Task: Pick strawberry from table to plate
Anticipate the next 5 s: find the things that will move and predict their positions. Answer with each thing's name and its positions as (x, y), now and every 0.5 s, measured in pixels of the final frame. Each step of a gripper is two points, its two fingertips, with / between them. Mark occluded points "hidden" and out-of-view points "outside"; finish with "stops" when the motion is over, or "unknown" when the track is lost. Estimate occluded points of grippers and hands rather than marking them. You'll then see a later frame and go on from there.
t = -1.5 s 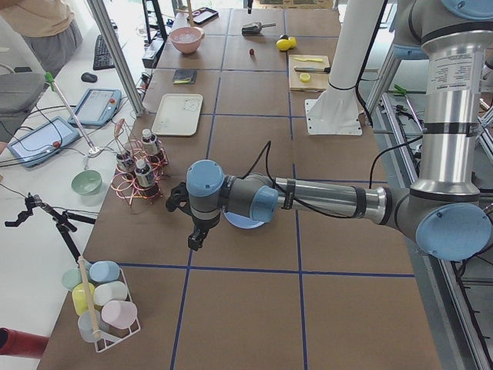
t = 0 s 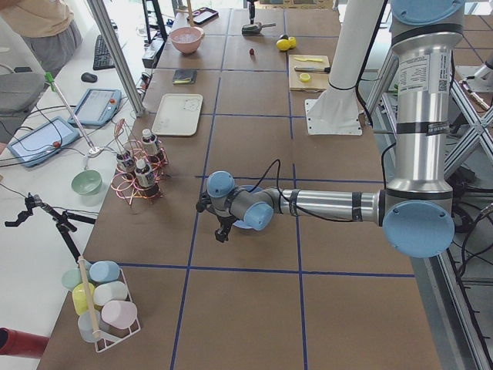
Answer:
blue plate: (248, 212) (248, 212) (248, 212) (251, 209) (253, 186) (253, 151) (253, 116) stops
left gripper: (220, 241)/(223, 237) (224, 238)/(227, 234) (228, 234)/(232, 231) (229, 228)/(232, 226) (232, 202)/(235, 200) (238, 163)/(240, 162) (243, 125)/(245, 123) (245, 119)/(248, 117) (246, 121)/(249, 119) stops
right gripper: (252, 24)/(252, 22) (252, 24)/(252, 22) (253, 24)/(253, 22) (253, 24)/(253, 22) (252, 24)/(252, 22) (251, 24)/(251, 22) (251, 24)/(251, 22) (250, 24)/(250, 22) (250, 25)/(250, 22) (250, 25)/(250, 23) (250, 35)/(250, 33)

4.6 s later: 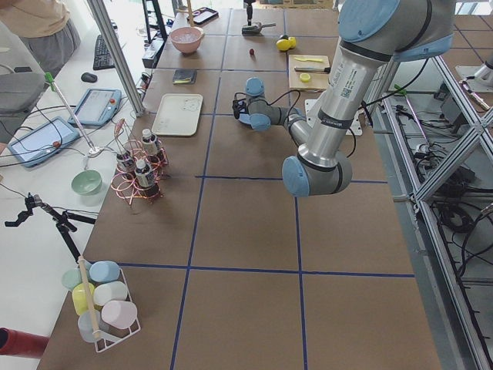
red strawberry: (252, 52) (252, 52) (252, 52) (252, 52) (252, 52) (252, 52) (251, 52) (249, 52) (250, 65) (250, 79) hidden
left gripper: (248, 123)/(250, 122) (246, 122)/(249, 120) (244, 121)/(247, 118) (244, 121)/(247, 118) (244, 121)/(247, 118) (244, 122)/(247, 119) (244, 122)/(247, 119) (243, 124)/(247, 121) (237, 134)/(240, 130) (231, 143)/(233, 140) (230, 145)/(232, 142)
right gripper: (250, 25)/(250, 23) (251, 39)/(251, 36) (252, 53)/(252, 49) (253, 57)/(253, 53) (252, 56)/(252, 53) (252, 55)/(252, 52) (251, 55)/(251, 51) (249, 54)/(249, 51) (250, 68)/(250, 64) (250, 82)/(250, 79) (251, 92)/(251, 89)

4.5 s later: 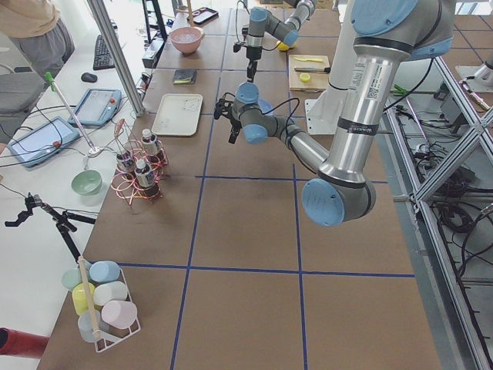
red strawberry: (250, 79) hidden hidden hidden hidden hidden hidden hidden hidden hidden (253, 113)
left gripper: (231, 143)/(233, 140) (230, 146)/(232, 142) (229, 148)/(231, 145) (229, 149)/(230, 146) (229, 149)/(230, 146) (228, 153)/(230, 150) (227, 158)/(229, 155) (226, 163)/(228, 160) (225, 200)/(227, 197) (225, 239)/(227, 235) (225, 260)/(227, 256)
right gripper: (250, 82)/(250, 79) (251, 92)/(251, 89) (252, 102)/(252, 99) (253, 109)/(253, 106) (253, 112)/(253, 109) (252, 102)/(252, 99) (250, 89)/(250, 86) (249, 75)/(249, 72) (248, 50)/(248, 47) (246, 23)/(246, 21) (246, 8)/(246, 6)

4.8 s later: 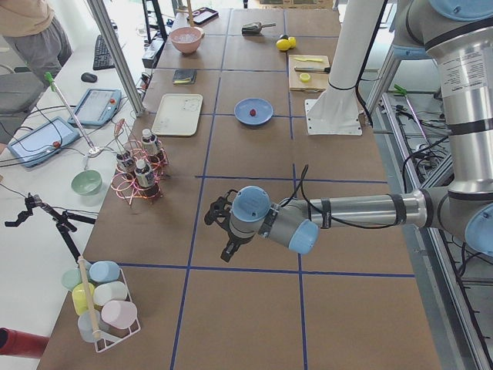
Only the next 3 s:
left gripper: (224, 261)/(226, 257) (226, 260)/(229, 256) (228, 259)/(231, 255) (233, 260)/(235, 256) (241, 262)/(243, 258) (240, 260)/(242, 256) (237, 256)/(238, 252)

